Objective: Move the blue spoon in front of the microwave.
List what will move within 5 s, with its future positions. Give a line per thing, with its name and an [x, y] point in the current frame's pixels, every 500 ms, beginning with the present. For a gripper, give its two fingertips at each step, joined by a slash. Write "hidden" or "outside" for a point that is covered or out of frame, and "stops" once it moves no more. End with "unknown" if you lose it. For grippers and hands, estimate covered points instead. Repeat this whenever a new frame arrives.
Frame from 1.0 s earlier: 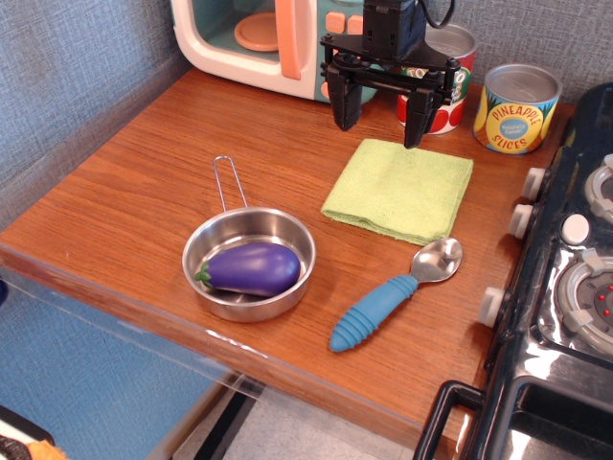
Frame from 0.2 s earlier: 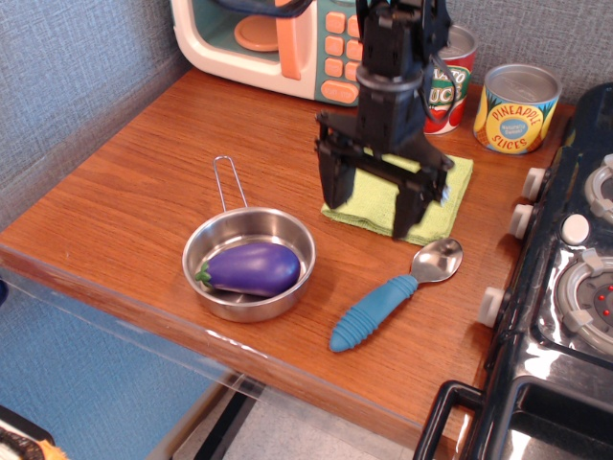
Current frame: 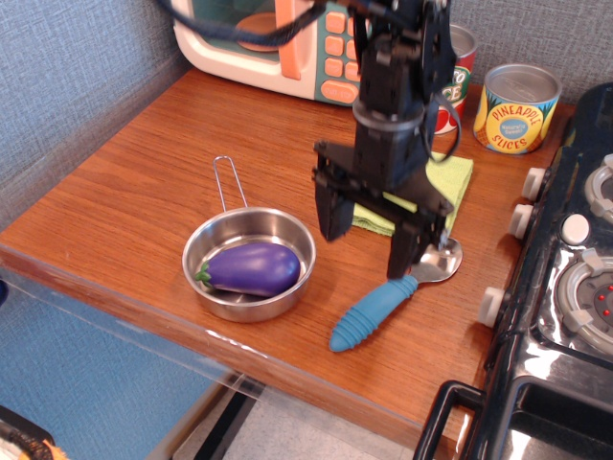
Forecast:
blue-handled spoon: [394, 295] [394, 295] [394, 295] [387, 289] [382, 236] [369, 100] [287, 56] [223, 84] [153, 106] [166, 148] [167, 160]
black robot gripper: [332, 238]/[397, 276] [341, 279]/[402, 324] [348, 306]/[405, 344] [361, 293]/[394, 316] [357, 241]/[389, 260] [343, 106]/[376, 118] [268, 59]/[298, 68] [202, 91]/[229, 101] [134, 112]/[161, 123] [147, 154]/[173, 165] [146, 164]/[176, 176]

